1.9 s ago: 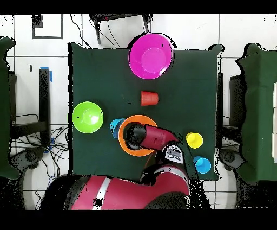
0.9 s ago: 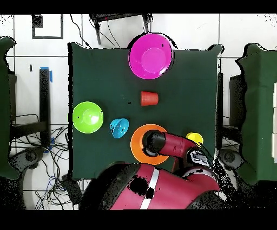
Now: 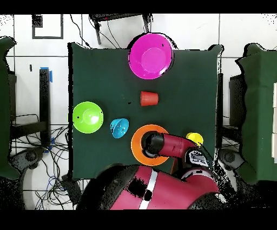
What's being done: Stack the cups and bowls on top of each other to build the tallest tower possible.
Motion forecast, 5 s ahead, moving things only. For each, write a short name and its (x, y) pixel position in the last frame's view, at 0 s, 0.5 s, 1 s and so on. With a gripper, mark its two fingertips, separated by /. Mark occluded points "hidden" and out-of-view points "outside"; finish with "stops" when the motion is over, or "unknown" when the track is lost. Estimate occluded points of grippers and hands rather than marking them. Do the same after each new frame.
gripper: (153, 143)/(160, 147) (154, 139)/(161, 143) (153, 137)/(160, 141) (156, 138)/(163, 143) (158, 140)/(165, 144) (157, 138)/(164, 142) (156, 136)/(163, 140) (158, 137)/(165, 141) (165, 143)/(172, 148) (172, 147)/(180, 151) (176, 144)/(183, 148)

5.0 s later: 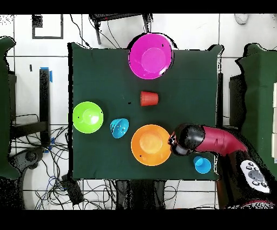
gripper: (176, 144)/(183, 148) (174, 143)/(181, 147) (173, 141)/(181, 145) (172, 140)/(179, 144) (166, 139)/(174, 142) (158, 140)/(166, 143) stops

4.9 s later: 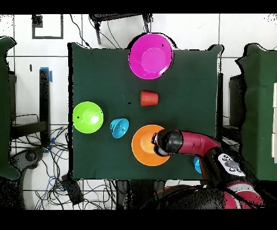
gripper: (158, 140)/(165, 143) (155, 141)/(162, 144) (151, 141)/(158, 144) (151, 145)/(158, 147) (156, 146)/(164, 149) (161, 145)/(169, 148) (170, 137)/(177, 140) (178, 136)/(185, 140) (177, 136)/(184, 140) (174, 134)/(181, 137) (172, 132)/(179, 136)

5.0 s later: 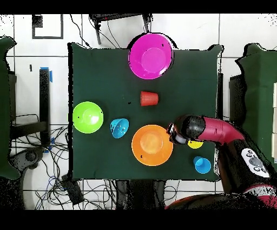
gripper: (172, 132)/(179, 136) (173, 130)/(180, 134) (177, 129)/(184, 133) (178, 133)/(185, 137) (177, 136)/(185, 140) (180, 141)/(188, 146) (184, 147)/(191, 151) (182, 153)/(189, 157) (179, 150)/(187, 154) (184, 146)/(191, 150) (188, 146)/(196, 149)

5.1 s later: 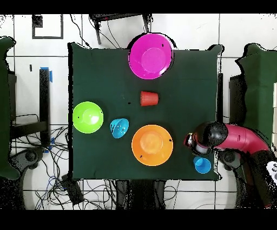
gripper: (189, 145)/(196, 148) (188, 144)/(196, 147) (188, 144)/(196, 147) (187, 143)/(195, 147) (184, 141)/(191, 144) (184, 141)/(192, 144) (184, 139)/(192, 142) (185, 136)/(193, 139) (189, 136)/(198, 139) stops

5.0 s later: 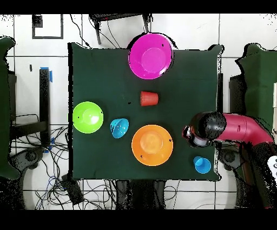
gripper: (188, 137)/(196, 140) (183, 140)/(191, 143) (180, 143)/(188, 146) (181, 142)/(189, 145) (186, 141)/(194, 144) (188, 141)/(196, 144) (182, 144)/(190, 147) (179, 149)/(187, 152) (180, 150)/(187, 153) (175, 150)/(184, 152) (165, 149)/(173, 150)

